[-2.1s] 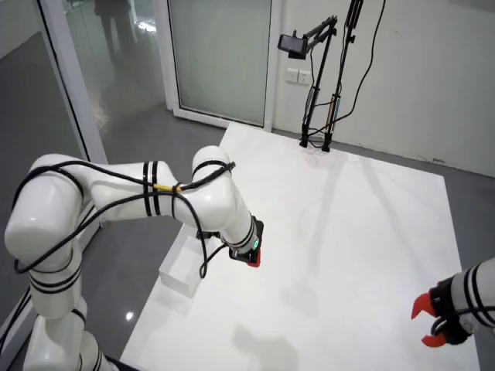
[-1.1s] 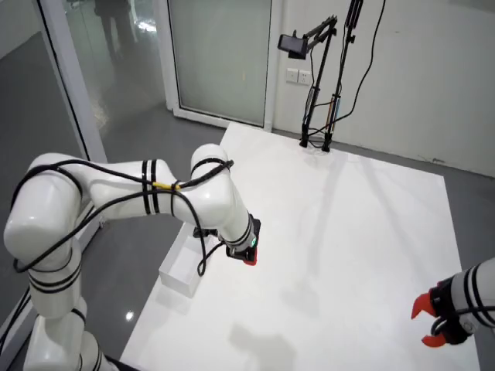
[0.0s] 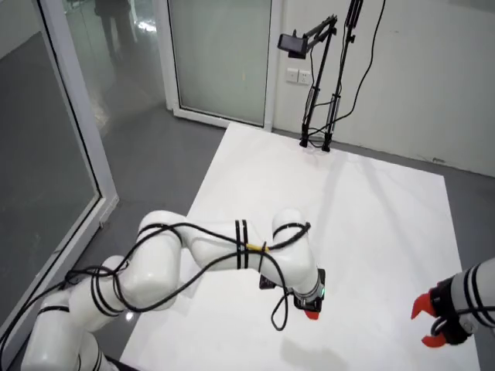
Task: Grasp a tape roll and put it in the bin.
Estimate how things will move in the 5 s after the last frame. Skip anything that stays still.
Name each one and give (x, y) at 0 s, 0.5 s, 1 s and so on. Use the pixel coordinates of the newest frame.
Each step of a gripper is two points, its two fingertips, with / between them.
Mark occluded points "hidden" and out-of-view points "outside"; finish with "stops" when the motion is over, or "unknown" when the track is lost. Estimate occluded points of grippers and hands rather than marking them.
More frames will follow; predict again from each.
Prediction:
black tape roll: hidden hidden hidden hidden hidden hidden hidden (292, 366) (274, 288) (229, 246) (193, 223)
gripper: (315, 302)/(313, 320) (311, 338)/(309, 361) (298, 366)/outside outside outside outside outside (294, 361)/(294, 361) (273, 274)/(273, 275) (226, 218)/(227, 218) (194, 211)/(194, 211)

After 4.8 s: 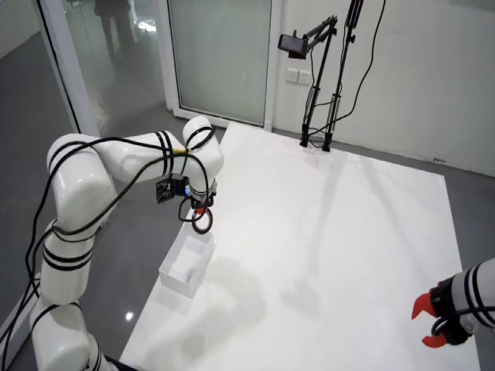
black tape roll: (202, 220) (190, 230) (188, 243) (186, 253) (183, 258) stops
gripper: (202, 209)/(202, 209) (191, 219)/(191, 220) (191, 232)/(191, 232) (191, 234)/(193, 250) (193, 237)/(195, 253) (199, 236)/(199, 236) (218, 224)/(218, 225) (243, 260)/(243, 260) (252, 287)/(252, 288) (262, 304)/(262, 305) (253, 270)/(253, 270)

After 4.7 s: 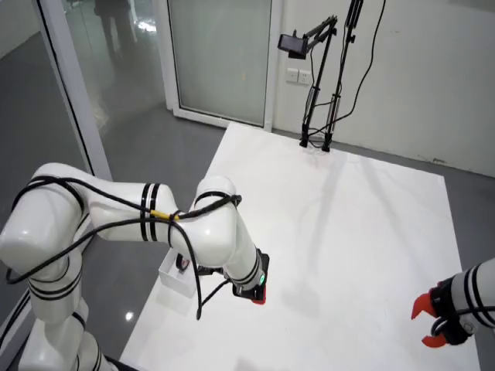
gripper: (259, 297)/(259, 298) (248, 252)/(248, 252) (246, 247)/(246, 248) (252, 272)/(252, 272) (250, 260)/(249, 260) (245, 244)/(245, 245) (250, 260)/(250, 261) (251, 266)/(251, 267) (247, 250)/(247, 251) (247, 253)/(247, 253) (251, 265)/(251, 265)

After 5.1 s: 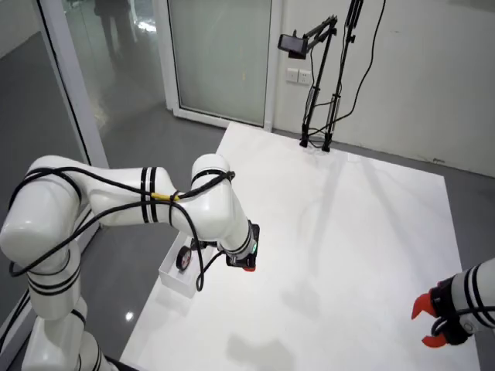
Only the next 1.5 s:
gripper: (251, 265)/(250, 265) (248, 254)/(248, 255) (247, 253)/(247, 253) (250, 262)/(250, 262)

